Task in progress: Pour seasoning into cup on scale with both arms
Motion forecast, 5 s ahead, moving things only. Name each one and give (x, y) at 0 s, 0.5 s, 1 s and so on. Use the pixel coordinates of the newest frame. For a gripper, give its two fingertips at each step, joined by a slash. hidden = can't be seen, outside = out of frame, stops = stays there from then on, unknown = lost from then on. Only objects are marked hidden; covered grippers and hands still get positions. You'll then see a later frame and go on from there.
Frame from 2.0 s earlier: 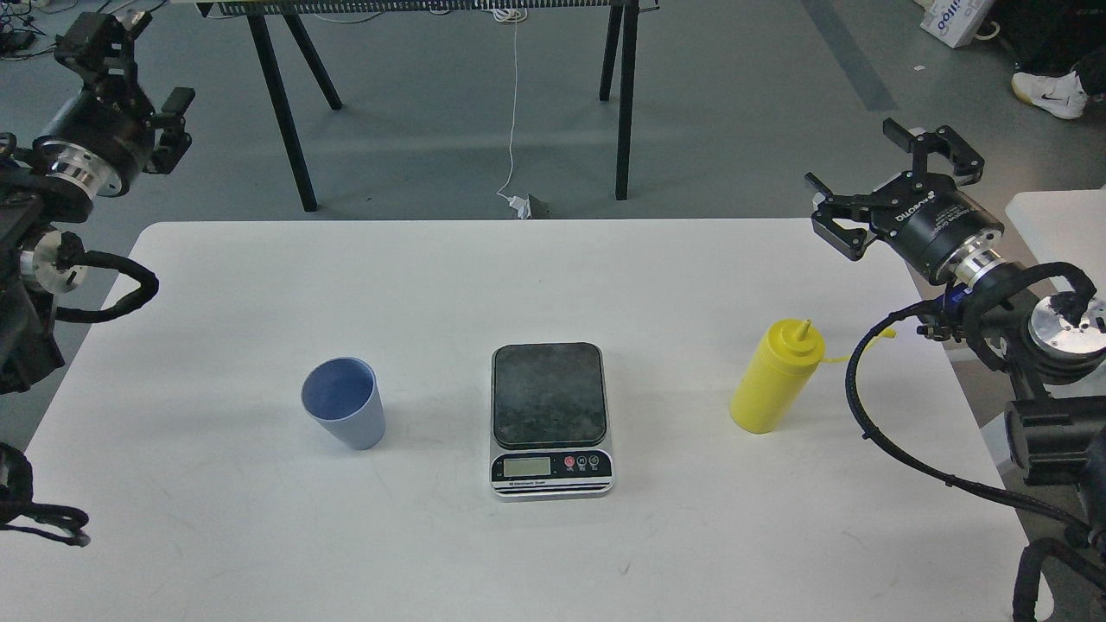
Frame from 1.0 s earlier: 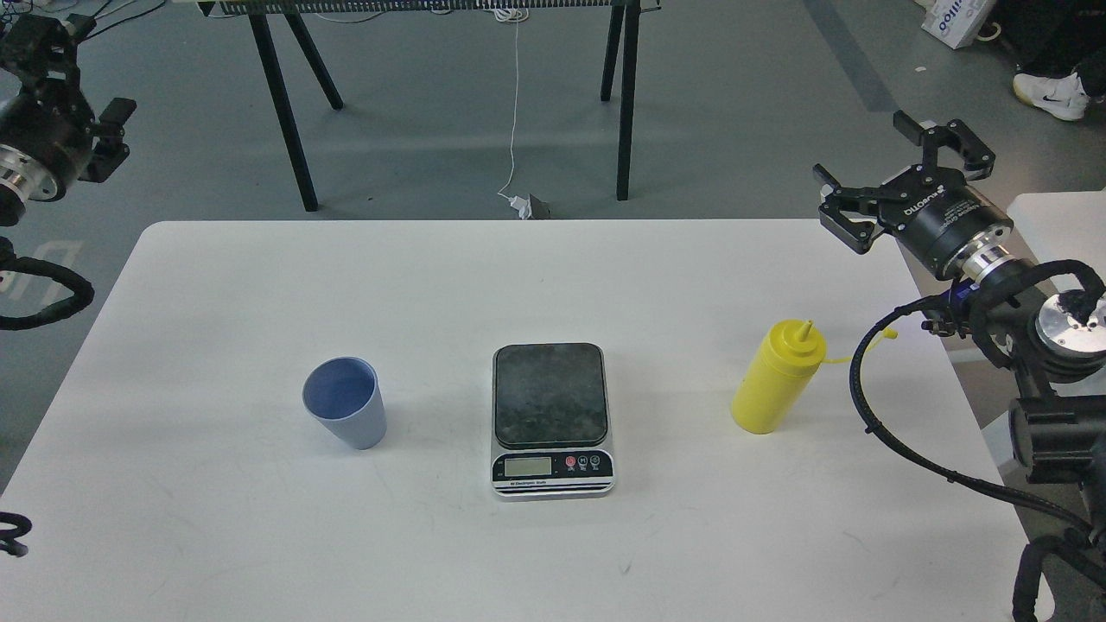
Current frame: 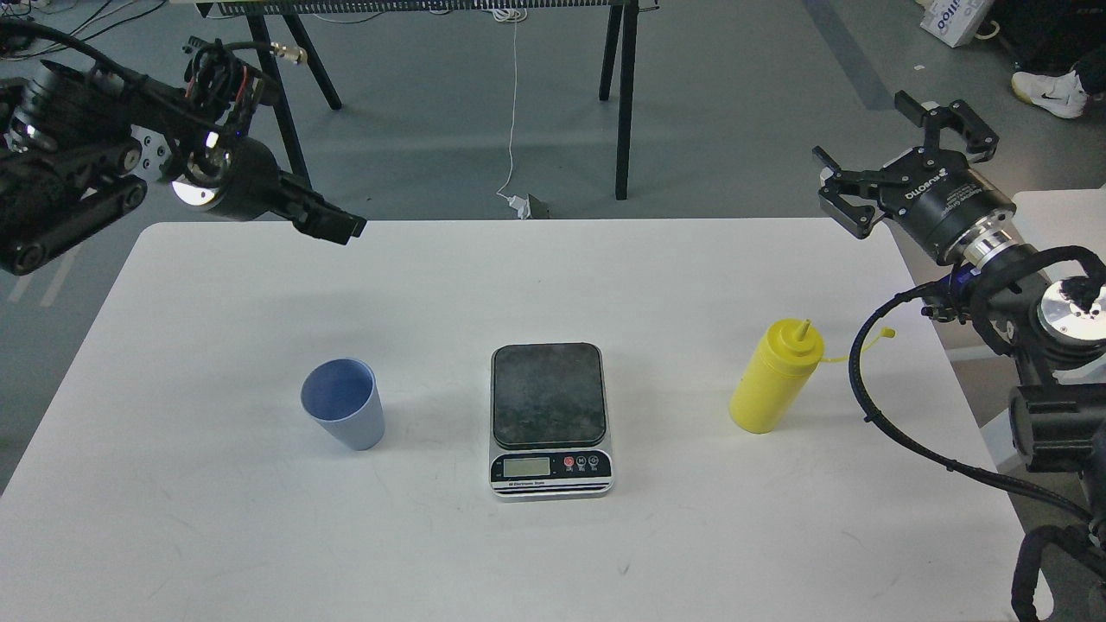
blue plastic cup: (346, 403) (346, 403) (346, 403) (346, 403) (346, 403) (347, 404) (379, 320) (498, 316) (537, 360) (535, 378) (550, 378)
robot's left gripper: (364, 221)/(310, 185) (319, 342)/(269, 310) (323, 382)/(276, 349) (325, 403)/(282, 374) (348, 402)/(318, 380) (333, 393)/(333, 393) (336, 349)/(336, 349) (490, 274)/(490, 274) (525, 340)/(524, 340) (529, 370)/(519, 360) (538, 383)/(507, 351)
robot's right gripper: (900, 96)/(823, 145) (896, 106)/(821, 155) (896, 108)/(821, 157) (902, 110)/(826, 159) (907, 120)/(832, 168) (910, 124)/(835, 171) (924, 76)/(844, 124) outside outside outside outside/(953, 13)

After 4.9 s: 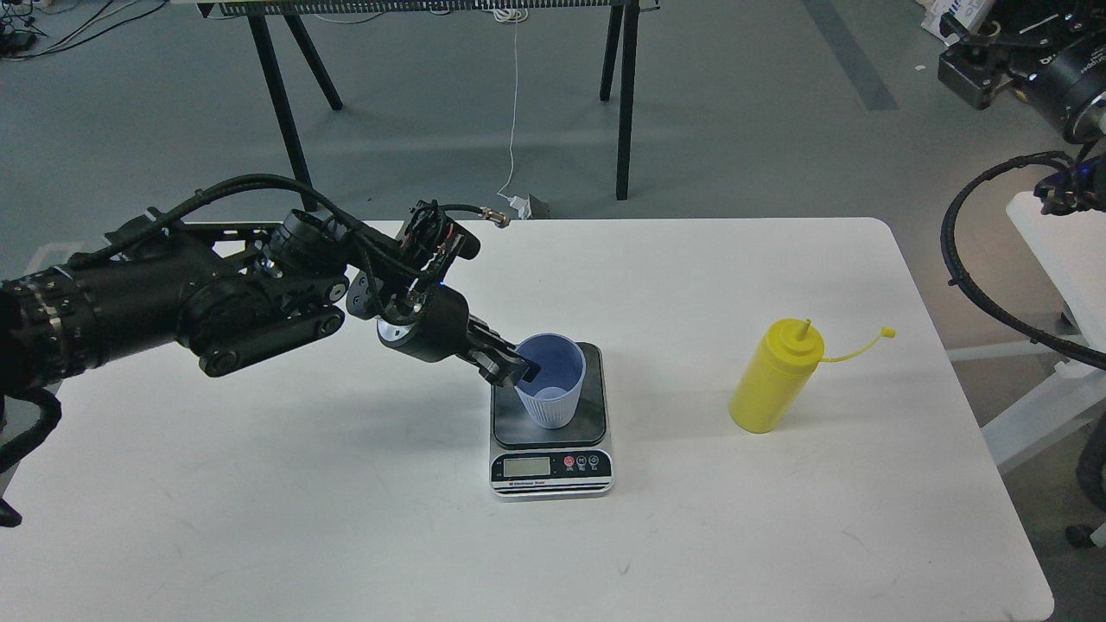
yellow squeeze bottle: (776, 377) (776, 377) (776, 377) (776, 377) (776, 377) (776, 377) (776, 377) (776, 377) (791, 313) (754, 91) (634, 137)
robot's left gripper: (539, 383)/(513, 357) (529, 277)/(484, 259) outside/(275, 34) outside/(301, 73) (271, 7)/(294, 80) (277, 15)/(299, 88) (276, 40)/(298, 110) (275, 47)/(296, 117) (274, 59)/(295, 128) (275, 59)/(299, 127) (257, 53)/(293, 122)
robot's right gripper: outside/(954, 12) outside/(890, 48) outside (1003, 321)/(929, 339) (879, 398)/(818, 422) (819, 409)/(764, 438) (811, 387)/(757, 415) (795, 384)/(744, 411) (758, 368)/(758, 369) (790, 50)/(790, 52) (608, 89)/(609, 89)

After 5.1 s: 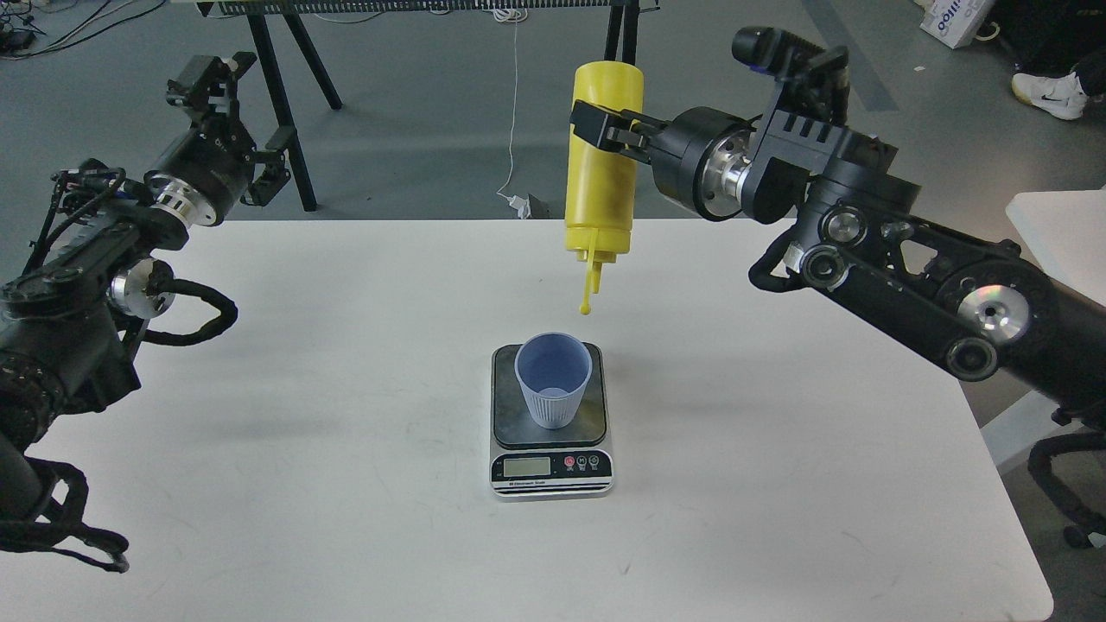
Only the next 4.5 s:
yellow squeeze bottle: (601, 164) (541, 211) (546, 245) hidden hidden (910, 117) (811, 299) (753, 358) (770, 367) (762, 365)
robot's left gripper: (250, 61)/(288, 129) (233, 83)/(271, 149) (231, 84)/(268, 150) (229, 115)/(262, 179) (146, 112)/(182, 178) (190, 121)/(219, 186) (203, 119)/(232, 183) (204, 120)/(232, 185) (208, 120)/(235, 185) (214, 120)/(241, 184)
robot's right gripper: (596, 119)/(597, 119) (533, 161)/(534, 161) (536, 195)/(537, 195) (555, 91)/(556, 92) outside (901, 204)/(899, 205) (785, 327)/(784, 328) (760, 361)/(733, 386) (814, 358)/(767, 407) (958, 365)/(902, 424)

